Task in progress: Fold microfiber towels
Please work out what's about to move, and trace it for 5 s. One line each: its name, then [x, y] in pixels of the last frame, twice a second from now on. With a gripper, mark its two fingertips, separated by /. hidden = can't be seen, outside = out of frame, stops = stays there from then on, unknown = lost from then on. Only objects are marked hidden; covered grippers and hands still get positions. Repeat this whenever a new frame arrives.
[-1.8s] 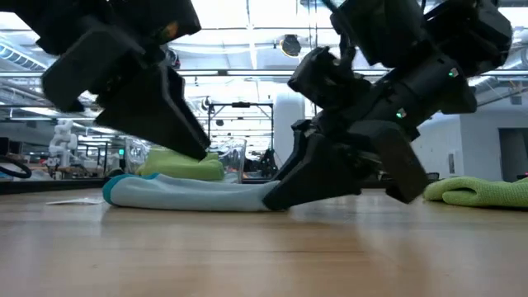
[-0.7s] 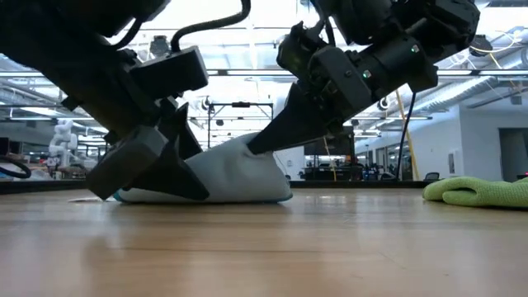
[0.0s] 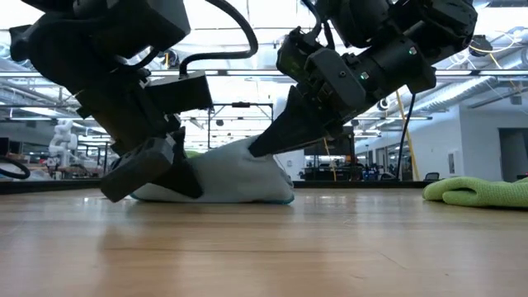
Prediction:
grey towel with teal trim: [218, 174] [196, 154] [194, 118] [191, 98] [188, 103] [189, 104] [189, 107] [188, 110] [191, 109] [196, 107] [200, 108]
robot's left gripper: [200, 192]/[200, 194] [197, 150]/[197, 151] [182, 108]/[182, 108] [193, 86]/[193, 86] [191, 93]/[191, 93] [192, 94]/[192, 94] [187, 99]/[187, 99] [185, 104]/[185, 104] [201, 95]/[201, 95] [203, 94]/[204, 94] [198, 100]/[199, 100]
robot's right gripper: [252, 153]/[253, 154] [291, 139]/[290, 141] [303, 132]/[299, 134] [262, 56]/[267, 65] [203, 67]/[207, 71] [202, 90]/[207, 93] [225, 90]/[230, 92] [230, 82]/[242, 88] [218, 71]/[233, 83] [213, 96]/[227, 101] [235, 104]/[236, 104]

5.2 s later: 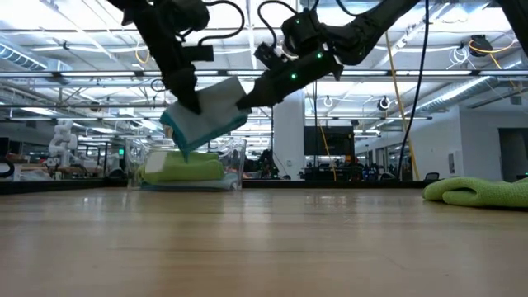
grey towel with teal trim: [203, 115] [207, 111] [209, 115] [212, 120] [206, 120] [201, 123] [197, 134] [199, 141] [203, 146] [201, 148] [199, 149]
robot's left gripper: [198, 111]/[198, 112] [194, 107]/[194, 109] [193, 121]/[193, 122] [186, 133]/[186, 135] [175, 119]/[175, 119] [167, 119]/[166, 119] [161, 141]/[161, 142] [166, 148]/[165, 152] [166, 153]/[166, 157] [163, 150]/[162, 154] [155, 135]/[153, 138]
robot's right gripper: [239, 103]/[239, 103] [241, 96]/[241, 96] [241, 97]/[241, 97] [241, 97]/[241, 97] [233, 105]/[233, 105] [230, 109]/[230, 109] [230, 114]/[231, 113] [234, 118]/[236, 117] [237, 119]/[239, 121] [250, 115]/[252, 117] [260, 117]/[260, 122]

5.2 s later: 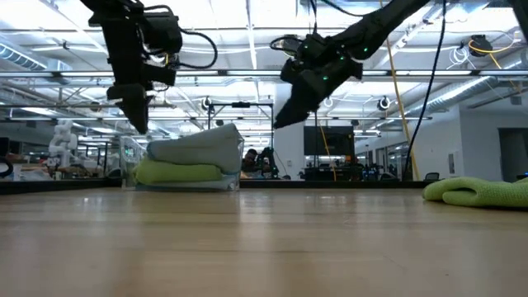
grey towel with teal trim: [198, 149] [198, 149] [198, 149] [196, 146] [193, 140] [180, 127] [163, 117] [164, 125] [169, 131] [176, 139] [177, 148]
robot's left gripper: [144, 131]/[142, 134] [197, 114]/[198, 114] [221, 121]/[223, 128] [221, 135]/[221, 138] [208, 121]/[208, 121] [194, 100]/[195, 101] [174, 88]/[175, 89] [180, 98]/[180, 98] [189, 111]/[190, 112] [200, 121]/[203, 123] [210, 117]/[215, 114]
robot's right gripper: [274, 118]/[273, 124] [313, 105]/[311, 112] [333, 99]/[330, 107] stops

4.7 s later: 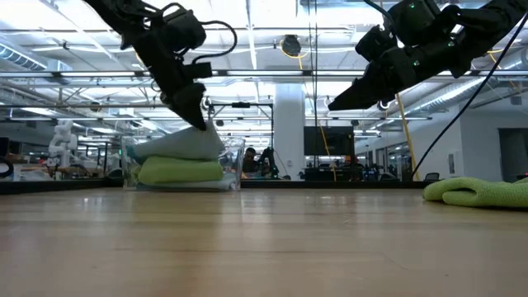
grey towel with teal trim: [177, 144] [176, 151] [176, 155] [172, 158] stops
green microfiber towel: [480, 192] [480, 192] [480, 192] [480, 192] [480, 192] [480, 192] [480, 192] [480, 192] [480, 193] [474, 183] [465, 164]
robot's left gripper: [198, 127]/[203, 129] [210, 121]/[215, 120] [204, 151]/[207, 152] [199, 136]/[203, 137] [197, 150]/[202, 151] [199, 144]/[203, 145] [213, 99]/[216, 98] [213, 60]/[217, 56] [202, 47]/[205, 42] [209, 48]/[212, 41] [211, 48]/[214, 41]
robot's right gripper: [334, 100]/[330, 106] [334, 99]/[329, 105] [333, 99]/[329, 105] [333, 99]/[329, 106] [331, 95]/[328, 103] [337, 105]/[335, 115] [416, 162]/[408, 169] [446, 153]/[434, 160] [459, 166]/[450, 169] [485, 203]/[471, 201] [423, 131]/[422, 132]

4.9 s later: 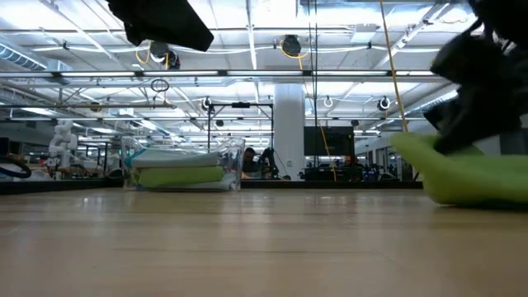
green microfiber towel: [469, 173] [451, 125] [438, 116] [441, 123] [444, 129] [446, 130] [423, 128] [367, 135] [332, 130] [327, 118] [323, 118]
robot's left gripper: [210, 47]/[213, 41] [220, 45]/[225, 38] [258, 22]/[264, 14] [307, 23]/outside [346, 50]/[364, 26] [398, 37]/[405, 32] [371, 6]/[371, 5] [328, 17]/[328, 17] [305, 16]/[306, 16] outside outside
robot's right gripper: [437, 153]/[436, 154] [397, 15]/[396, 16] outside outside outside outside [412, 5]/[398, 21] [423, 23]/[398, 48] [410, 83]/[400, 92] [388, 112]/[375, 121] [357, 120]/[337, 130]

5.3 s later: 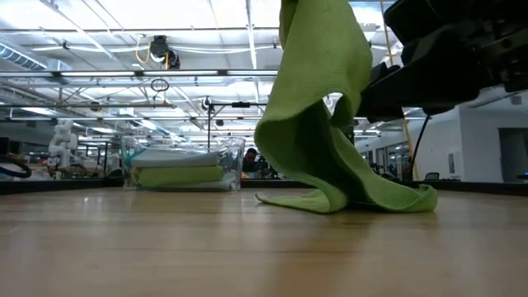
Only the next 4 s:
green microfiber towel: [323, 116] [325, 122] [340, 133] [365, 153] [382, 157] [389, 148] stops
robot's left gripper: outside [269, 32]/[269, 33] [282, 36]/[297, 30] [288, 33]/[301, 17] [288, 77]/[305, 66] [315, 123]/[324, 128] [342, 160]/[351, 182] [341, 172]/[345, 185] [350, 172]/[356, 188]
robot's right gripper: [362, 100]/[342, 110] [379, 100]/[376, 101] [418, 94]/[418, 94] [422, 115]/[422, 115] [408, 103]/[408, 103] [400, 65]/[400, 65] [402, 68]/[402, 68] stops

